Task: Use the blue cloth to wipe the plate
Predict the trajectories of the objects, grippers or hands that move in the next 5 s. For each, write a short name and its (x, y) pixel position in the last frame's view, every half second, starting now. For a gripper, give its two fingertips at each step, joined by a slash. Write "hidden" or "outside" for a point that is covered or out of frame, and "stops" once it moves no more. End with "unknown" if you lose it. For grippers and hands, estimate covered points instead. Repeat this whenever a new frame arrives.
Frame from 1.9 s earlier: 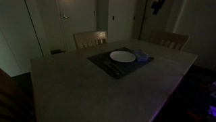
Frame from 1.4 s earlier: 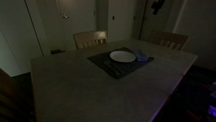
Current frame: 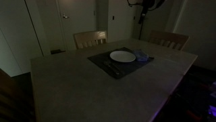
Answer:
gripper: (140, 24)/(142, 21) (139, 24)/(140, 22) (140, 29)/(139, 29) (146, 35)/(143, 37) (147, 37)/(143, 38) (147, 41)/(139, 43) (144, 47)/(136, 48) (144, 50)/(135, 51) (146, 52)/(136, 54) (145, 54)/(137, 55) (142, 55)/(140, 56)

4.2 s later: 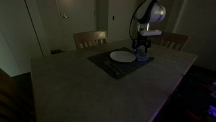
blue cloth: (141, 56) (141, 56) (141, 56) (140, 54) (138, 48) (135, 46) (130, 51) (128, 55) (127, 55) stops
gripper: (146, 53)/(136, 54) (144, 55)/(138, 55) (141, 56)/(141, 56) (141, 53)/(140, 53) (140, 44)/(140, 44) (135, 41)/(134, 41) (131, 48)/(131, 48) (130, 55)/(129, 55) (128, 56)/(128, 56) stops

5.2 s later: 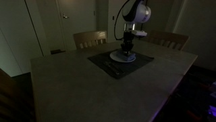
gripper: (127, 56)/(126, 56) (124, 56)/(123, 56) (123, 57)/(122, 57) (126, 59)/(126, 59) (131, 58)/(130, 58) (131, 56)/(131, 56) (129, 55)/(128, 55) (125, 56)/(124, 56) (124, 58)/(123, 58) (127, 60)/(127, 59) (132, 57)/(131, 57)

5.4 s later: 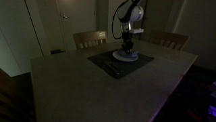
blue cloth: (127, 54) (123, 54) (122, 55) (127, 57) (131, 57) (130, 56) (127, 54) (128, 55) (130, 56) (134, 55) (132, 54)
gripper: (129, 55)/(129, 55) (125, 55)/(124, 55) (123, 58)/(123, 58) (131, 60)/(130, 60) (134, 59)/(133, 59) (131, 56)/(131, 56) (128, 56)/(127, 56) (126, 57)/(125, 57) (131, 58)/(131, 58) (136, 55)/(135, 55) (133, 54)/(133, 54)

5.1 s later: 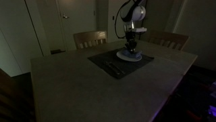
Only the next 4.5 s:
blue cloth: (131, 54) (125, 51) (120, 50) (116, 52) (112, 53) (110, 55) (108, 53) (107, 52) (108, 54) (108, 54)
gripper: (133, 54)/(133, 54) (128, 51)/(127, 51) (121, 47)/(120, 47) (114, 46)/(113, 46) (113, 52)/(112, 52) (111, 55)/(111, 55) (108, 51)/(108, 51) (107, 50)/(107, 50) (110, 56)/(110, 55) (111, 52)/(108, 51)

